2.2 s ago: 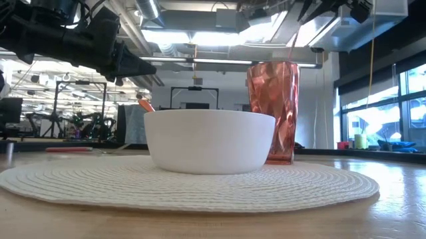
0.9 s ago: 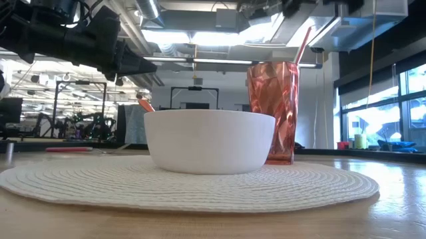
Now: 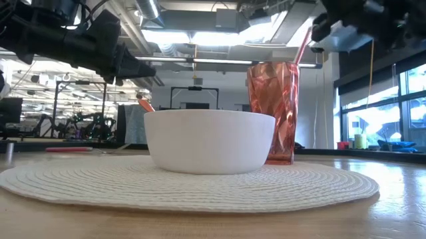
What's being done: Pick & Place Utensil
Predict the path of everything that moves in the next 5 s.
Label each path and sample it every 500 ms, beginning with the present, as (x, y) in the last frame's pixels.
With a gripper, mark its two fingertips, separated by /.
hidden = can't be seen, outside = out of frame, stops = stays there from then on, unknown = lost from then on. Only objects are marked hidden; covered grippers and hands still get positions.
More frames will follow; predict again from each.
red-handled fork: (87, 149) (87, 149) (87, 149) (87, 149) (87, 149) (87, 149) (87, 149) (85, 150) (103, 133) (156, 103) (206, 96)
robot's left gripper: (156, 73)/(156, 73) (156, 73)/(156, 73) (151, 81)/(151, 81) (131, 94)/(131, 94) (86, 116)/(82, 117) (91, 134)/(85, 134) (94, 153)/(90, 153) (92, 156)/(92, 156) (105, 139)/(105, 139) (168, 88)/(167, 89) (208, 95)/(208, 95)
robot's right gripper: outside (327, 18)/(326, 18) (327, 49)/(327, 49) (323, 53)/(323, 54) (323, 54)/(323, 54) (323, 53)/(322, 54) (323, 53)/(322, 54) (323, 53)/(322, 54) (323, 54)/(322, 55) stops

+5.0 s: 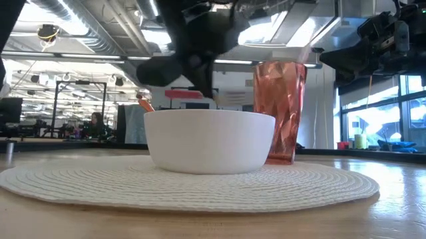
red-handled fork: (206, 96) (221, 100) (214, 107) hidden hidden hidden hidden hidden hidden hidden hidden
pink straw: (288, 92) (282, 94) stops
robot's left gripper: (208, 95)/(208, 95) (218, 98)/(218, 98) (213, 100)/(213, 100) (208, 112)/(208, 112) (208, 120)/(207, 120) (211, 118)/(205, 120) (147, 71)/(147, 71) (136, 26)/(136, 26) (117, 26)/(117, 26) (107, 33)/(107, 33) (99, 18)/(99, 18)
robot's right gripper: (321, 57)/(320, 57) (321, 62)/(320, 63) (322, 64)/(321, 65) (322, 65)/(321, 66) (322, 65)/(321, 66) (322, 66)/(321, 66) (322, 66)/(321, 67) (322, 65)/(321, 66) (333, 34)/(333, 34) (343, 33)/(343, 34) (349, 30)/(349, 30)

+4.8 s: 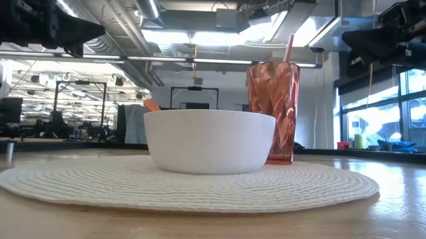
robot's left gripper: (105, 31)/(105, 30) (97, 1)/(97, 1) (95, 12)/(95, 12) (95, 42)/(95, 42) (104, 46)/(104, 46) stops
robot's right gripper: (344, 39)/(344, 39) (353, 25)/(353, 25) (361, 15)/(360, 15) (357, 27)/(357, 27) (359, 28)/(358, 28) (348, 47)/(348, 47) (347, 48)/(346, 49) (345, 51)/(345, 51) stops

